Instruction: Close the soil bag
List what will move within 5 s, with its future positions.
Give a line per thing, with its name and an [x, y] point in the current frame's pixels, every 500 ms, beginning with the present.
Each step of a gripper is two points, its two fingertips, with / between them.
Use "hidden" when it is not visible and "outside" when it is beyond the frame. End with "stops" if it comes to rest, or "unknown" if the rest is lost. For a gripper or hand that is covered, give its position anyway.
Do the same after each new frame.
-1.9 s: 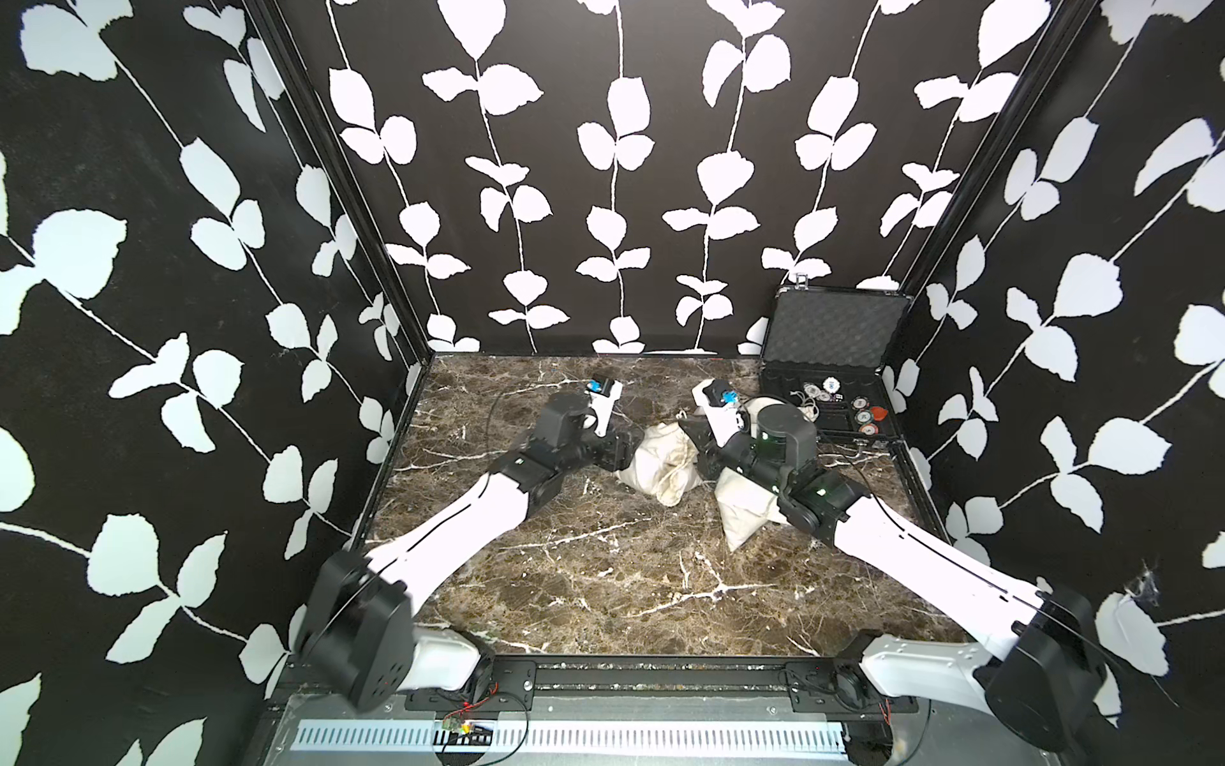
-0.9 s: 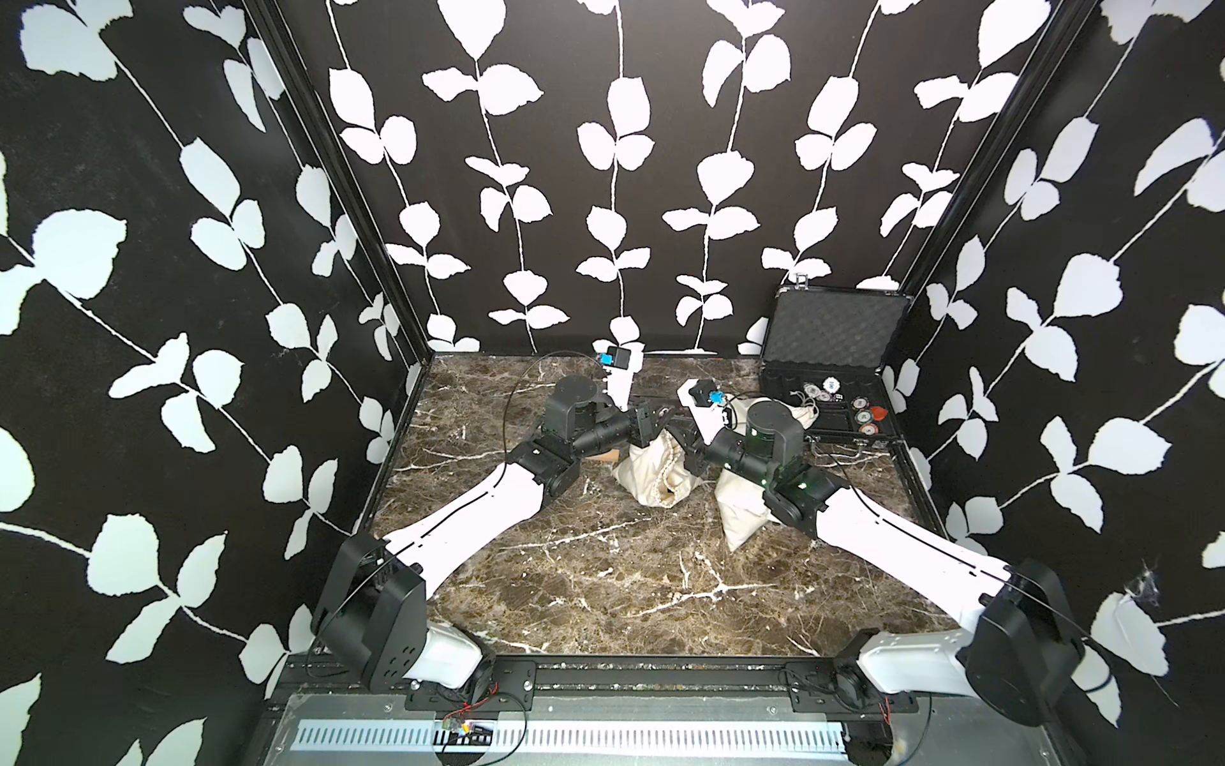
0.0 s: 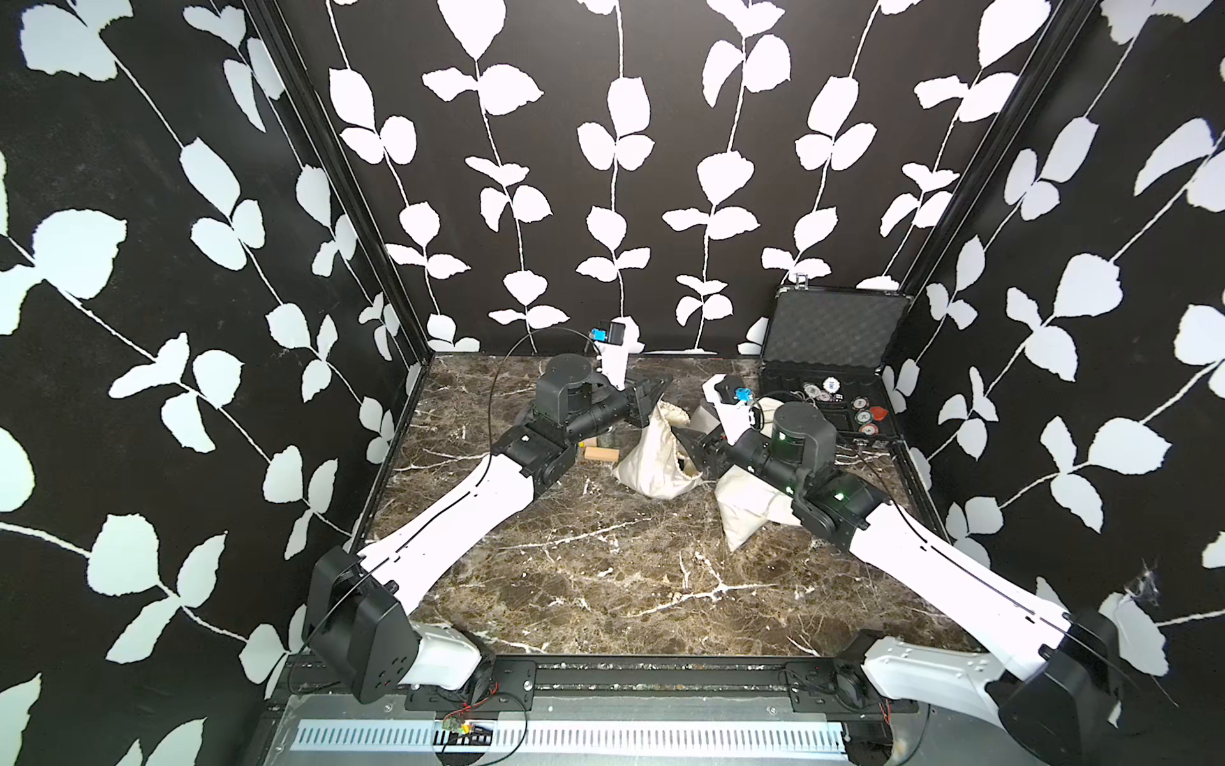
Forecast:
cream drawstring soil bag: [658, 458] [658, 460] [662, 453] [664, 449] [666, 455] [674, 459] [708, 463] [707, 474] stops
robot's left gripper: [671, 377]/[672, 377] [669, 376]/[670, 376] [611, 344]/[611, 344] [610, 345]/[610, 345] [609, 345]/[610, 345] [547, 364]/[547, 364] [537, 395]/[538, 395] [575, 474]/[590, 475] [636, 448]/[667, 470] [671, 448]/[682, 456] [646, 444]/[647, 444]
robot's right gripper: [671, 428]/[699, 404] [654, 412]/[673, 396] [712, 428]/[716, 425] [651, 431]/[677, 405] [613, 397]/[631, 378] [682, 400]/[692, 392] [710, 398]/[715, 394] [696, 425]/[697, 424] [688, 429]/[688, 428] [690, 427]/[691, 426] [700, 427]/[711, 419]

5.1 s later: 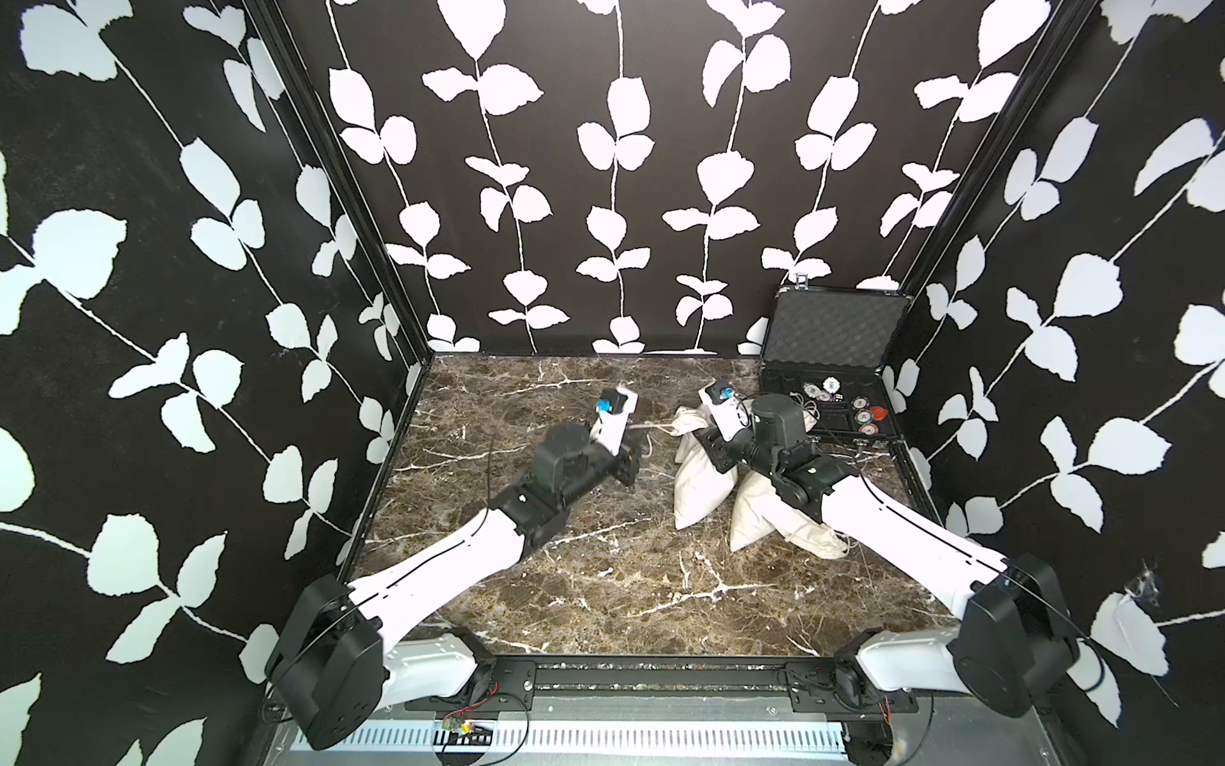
cream drawstring soil bag: [702, 475] [679, 478] [669, 480] [651, 484] [646, 469] [648, 463] [645, 464] [652, 459] [652, 453] [665, 425] [662, 448]
robot's left gripper: [646, 425]/[646, 426] [647, 396]/[647, 396] [645, 400]/[646, 401] [649, 408]/[649, 409] [624, 392]/[625, 392] [631, 384]/[631, 384] [643, 364]/[643, 364] [646, 369]/[646, 369] [640, 371]/[641, 371] [631, 356]/[631, 356] [620, 383]/[621, 383]
robot's right gripper: [695, 429]/[711, 417] [660, 422]/[681, 393] [647, 410]/[661, 386] [638, 423]/[652, 398] [647, 401]/[652, 395] [654, 404]/[667, 390] [640, 433]/[664, 401] [620, 394]/[642, 371] [650, 379]/[655, 374] [670, 399]/[678, 395] [667, 440]/[676, 433]

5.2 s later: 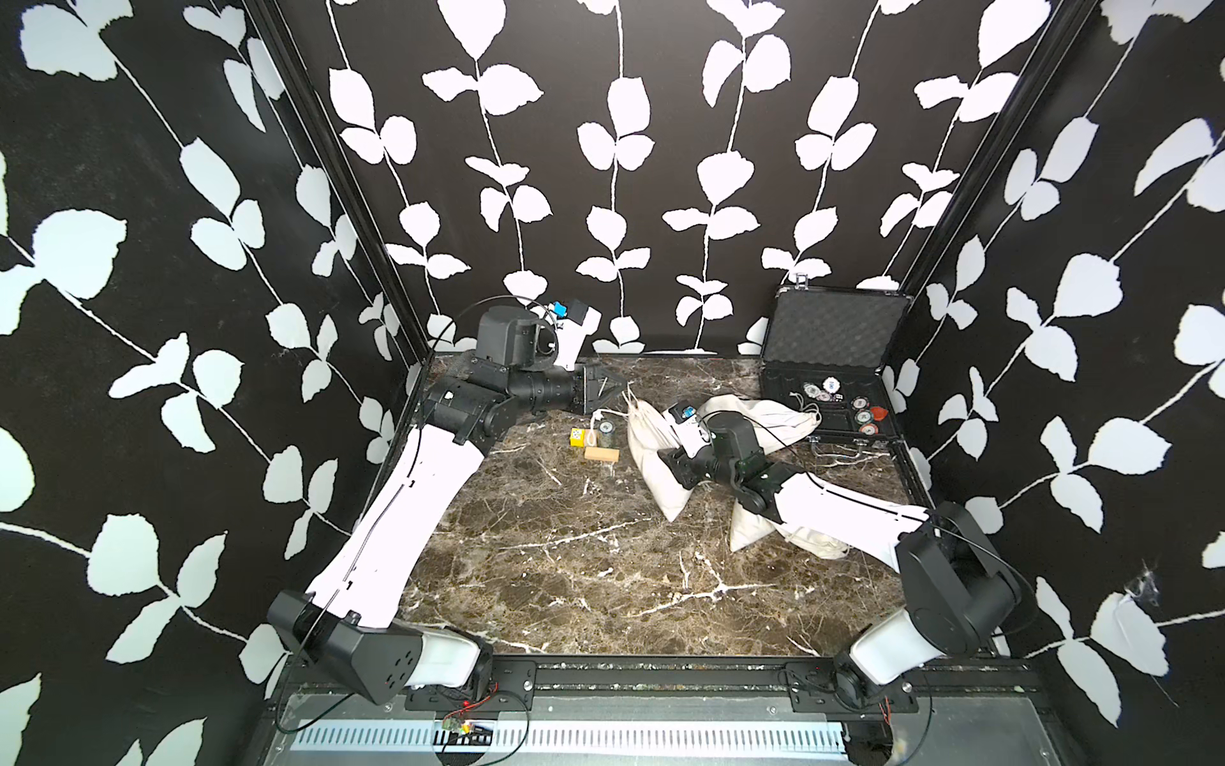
cream drawstring soil bag: [660, 458] [627, 469] [601, 472] [603, 479] [605, 483] [607, 465] [614, 465] [617, 439] [584, 472] [546, 531] [590, 483]
robot's left gripper: [624, 382]/[624, 382] [629, 375]/[629, 375] [628, 380]/[628, 380] [628, 380]/[628, 380] [628, 378]/[629, 378] [630, 378]/[630, 378] [619, 377]/[619, 377] [607, 362]/[608, 362] [563, 360]/[563, 360] [595, 420]/[596, 420] [659, 386]/[659, 386]
robot's right gripper: [661, 452]/[676, 440] [618, 419]/[641, 393] [603, 408]/[623, 382] [611, 422]/[632, 392] [616, 429]/[636, 398] [610, 397]/[621, 384] [617, 388]/[621, 385] [669, 390]/[676, 386] [727, 453]/[728, 452] [729, 467]/[741, 462] [761, 442]/[800, 432]

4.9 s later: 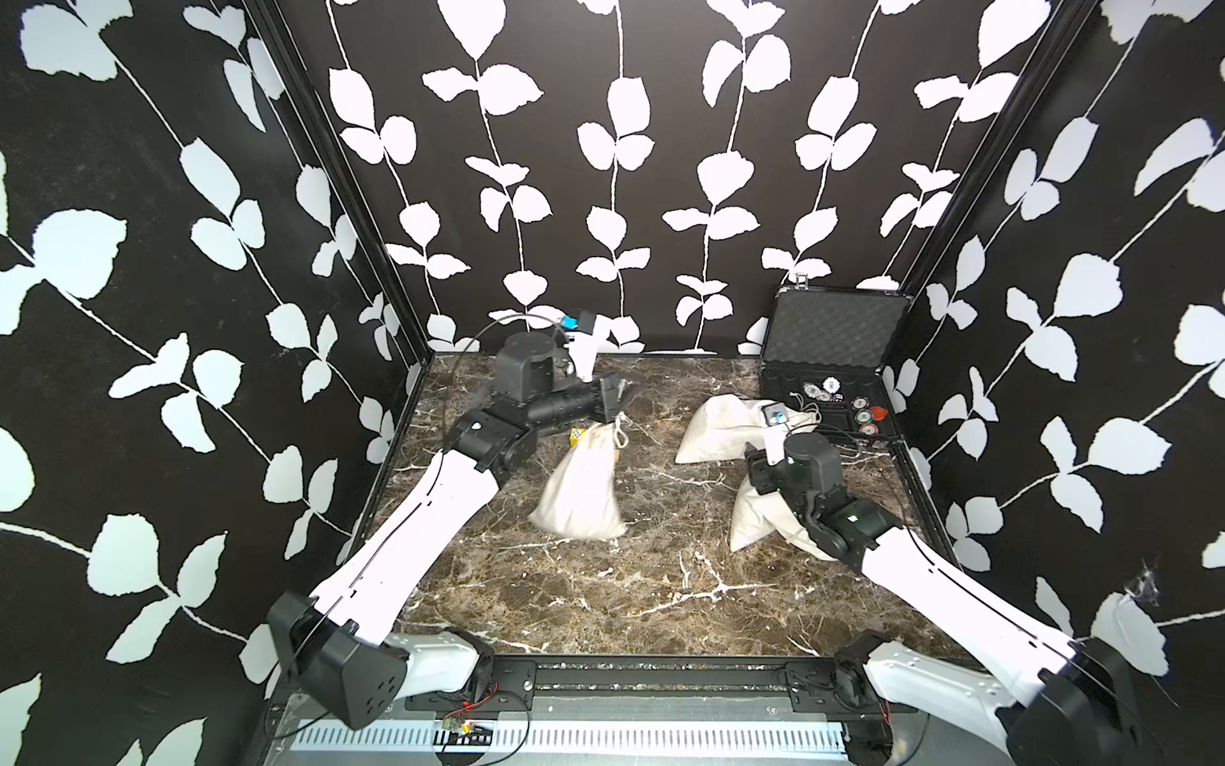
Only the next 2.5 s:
cream drawstring soil bag: [580, 488] [632, 463] [614, 458] stops
robot's left gripper: [644, 381]/[644, 382] [640, 476]/[646, 476] [564, 442]/[607, 443] [443, 467]/[492, 456] [470, 458]/[515, 460] [477, 454]/[522, 458]
robot's right gripper: [750, 445]/[781, 434] [815, 459]/[871, 464] [827, 459]/[878, 470] [795, 461]/[842, 463] stops

